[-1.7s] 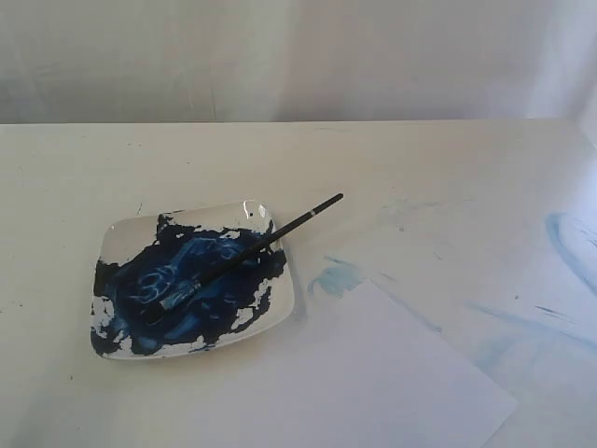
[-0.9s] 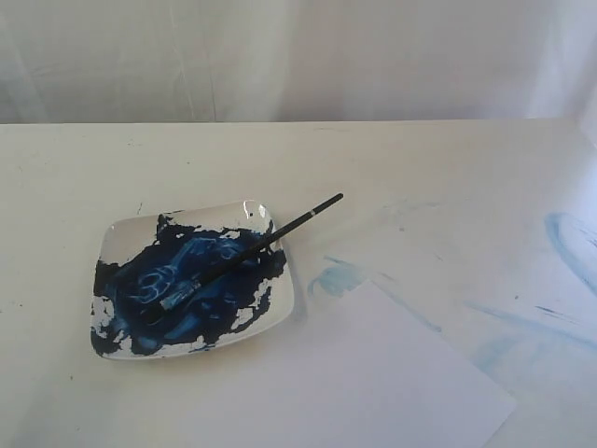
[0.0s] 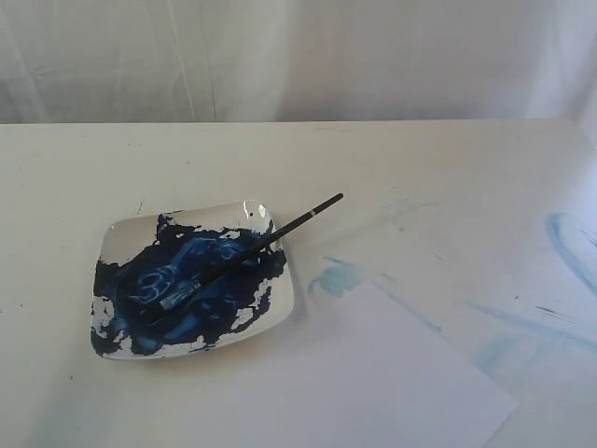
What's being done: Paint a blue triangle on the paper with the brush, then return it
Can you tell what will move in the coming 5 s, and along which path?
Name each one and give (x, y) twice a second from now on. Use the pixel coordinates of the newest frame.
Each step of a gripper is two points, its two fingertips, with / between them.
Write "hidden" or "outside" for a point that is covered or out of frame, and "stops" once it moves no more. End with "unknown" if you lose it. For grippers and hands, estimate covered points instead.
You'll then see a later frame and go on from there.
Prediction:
robot's left gripper: outside outside outside outside (91, 311)/(94, 313) (166, 336)/(168, 339) (216, 366)/(218, 369) (241, 363)/(243, 366) (237, 349)/(239, 353) (247, 366)/(248, 370) (249, 373)/(251, 377)

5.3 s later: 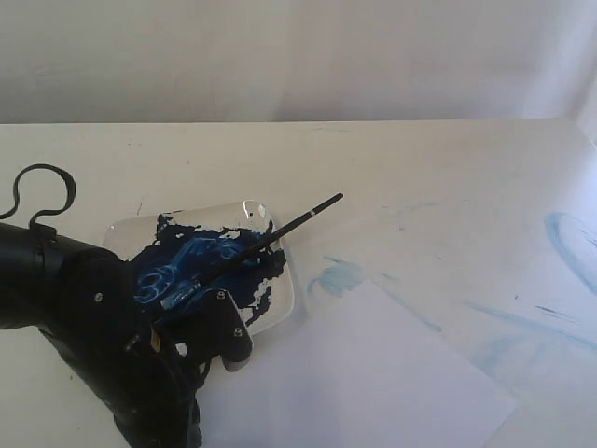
robot's right gripper: outside outside outside (468, 174)/(468, 174) (360, 155)/(360, 155) (296, 189)/(296, 189) (291, 195)/(310, 221) (292, 192)/(309, 218) (291, 206)/(305, 234) (290, 208)/(302, 236) (285, 210)/(294, 234)

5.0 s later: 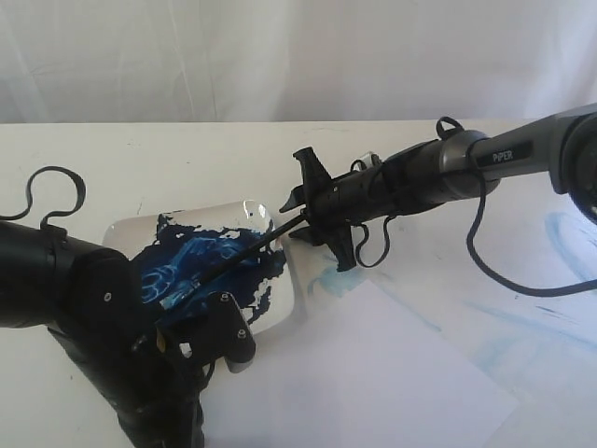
black paintbrush: (242, 258) (230, 247) (232, 219) (236, 207) (240, 193) (247, 149) (250, 138) (249, 127) (240, 111) (228, 129) (233, 121)
robot's right gripper: (285, 210)/(294, 234) (288, 220)/(290, 227) (287, 199)/(290, 206) (272, 147)/(278, 153) (247, 134)/(254, 136) (236, 100)/(242, 99) (233, 98)/(240, 95) (229, 85)/(235, 81) (219, 73)/(225, 69) (207, 90)/(213, 87) (213, 83)/(219, 80)

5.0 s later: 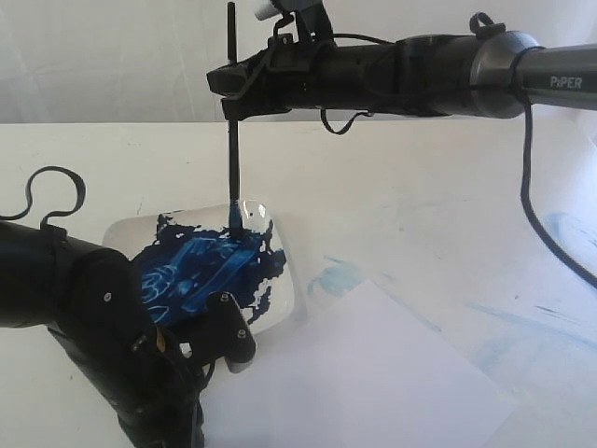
black paintbrush: (233, 121) (231, 94) (278, 87) (323, 144) (336, 184) (396, 180) (398, 190) (339, 236) (327, 249) (333, 249) (339, 249)
robot's right gripper: (213, 83)/(219, 80) (212, 60)/(218, 56) outside (297, 99)/(304, 95) (293, 152)/(300, 147) (372, 179)/(381, 173) (380, 143)/(384, 136) (303, 203)/(306, 194) (301, 209)/(305, 200) (307, 209)/(311, 201) (314, 208)/(318, 201)

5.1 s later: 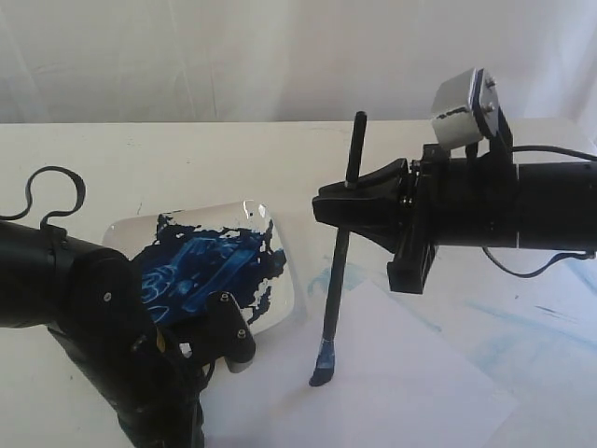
black paintbrush: (340, 249) (350, 245) (374, 225) (384, 212) (388, 184) (393, 159) (400, 150) (336, 230) (326, 235) (314, 246) (312, 248)
robot's right gripper: (315, 208)/(319, 200) (326, 204)/(331, 197) (348, 188)/(354, 181) (357, 182)/(363, 176) (363, 136)/(371, 130) (359, 125)/(368, 118) (372, 108)/(384, 101) (309, 191)/(320, 184) (298, 196)/(309, 190) (289, 195)/(300, 190) (288, 194)/(299, 189)

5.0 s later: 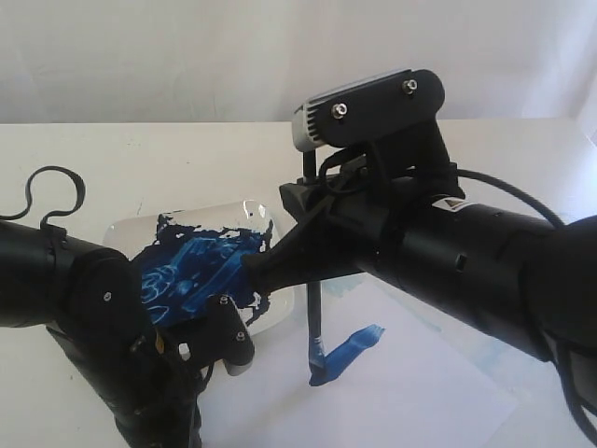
black paintbrush: (312, 248) (321, 257) (330, 251) (333, 247) (331, 249) (348, 250) (355, 251) (347, 254) (339, 258) (371, 257) (423, 254)
robot's right gripper: (288, 194)/(299, 189) (297, 207)/(308, 202) (315, 196)/(327, 192) (311, 183)/(322, 179) (307, 195)/(318, 191) (314, 202)/(326, 198) (331, 176)/(343, 172) (314, 193)/(325, 189) (321, 204)/(332, 200) (359, 207)/(371, 203) (409, 198)/(422, 195)

